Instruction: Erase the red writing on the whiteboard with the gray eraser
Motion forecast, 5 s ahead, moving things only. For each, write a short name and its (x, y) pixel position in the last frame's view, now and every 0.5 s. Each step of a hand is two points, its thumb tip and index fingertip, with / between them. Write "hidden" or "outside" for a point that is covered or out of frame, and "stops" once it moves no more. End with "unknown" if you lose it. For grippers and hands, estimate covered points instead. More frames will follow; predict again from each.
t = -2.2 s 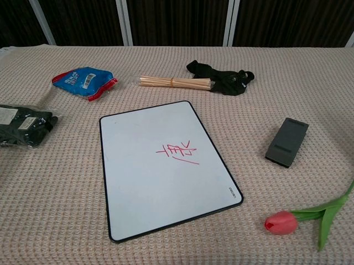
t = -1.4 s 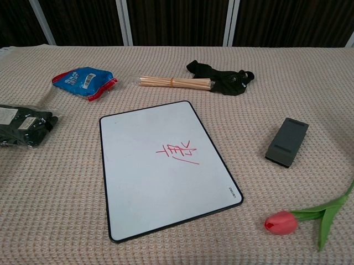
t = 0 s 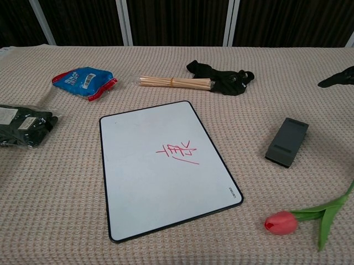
gray eraser: (287, 142) (287, 142) (287, 142) (287, 142) (285, 141) (288, 143) (289, 143) (280, 132) (248, 117) (200, 121) (178, 130)
right robot hand: (353, 132)/(319, 85) (337, 140)/(288, 108) (310, 142)/(271, 122) (298, 149)/(263, 134) (297, 148)/(268, 137) (301, 146)/(273, 136) (302, 146)/(276, 136) (292, 136)/(268, 124) (260, 121)/(237, 108) (211, 124)/(189, 110) (188, 134)/(167, 121)

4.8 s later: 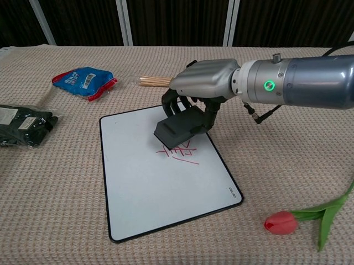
gray eraser: (181, 127) (171, 136) (170, 144) (188, 158) (188, 153) (167, 145) (152, 145) (161, 154) (210, 130) (254, 112) (268, 125)
right robot hand: (191, 131)/(170, 117) (180, 142)/(160, 128) (179, 149)/(159, 135) (199, 164)/(176, 149) (199, 160)/(176, 145) (177, 153)/(156, 135) (162, 153)/(142, 135) (173, 161)/(151, 143) (220, 138)/(199, 121) (262, 120)/(243, 103) (274, 137)/(249, 113)

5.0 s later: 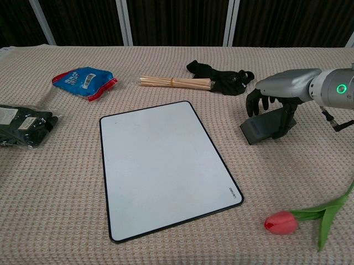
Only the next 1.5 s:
right robot hand: (274, 137)/(251, 116) (303, 112)/(265, 61) (342, 77)/(303, 13) outside

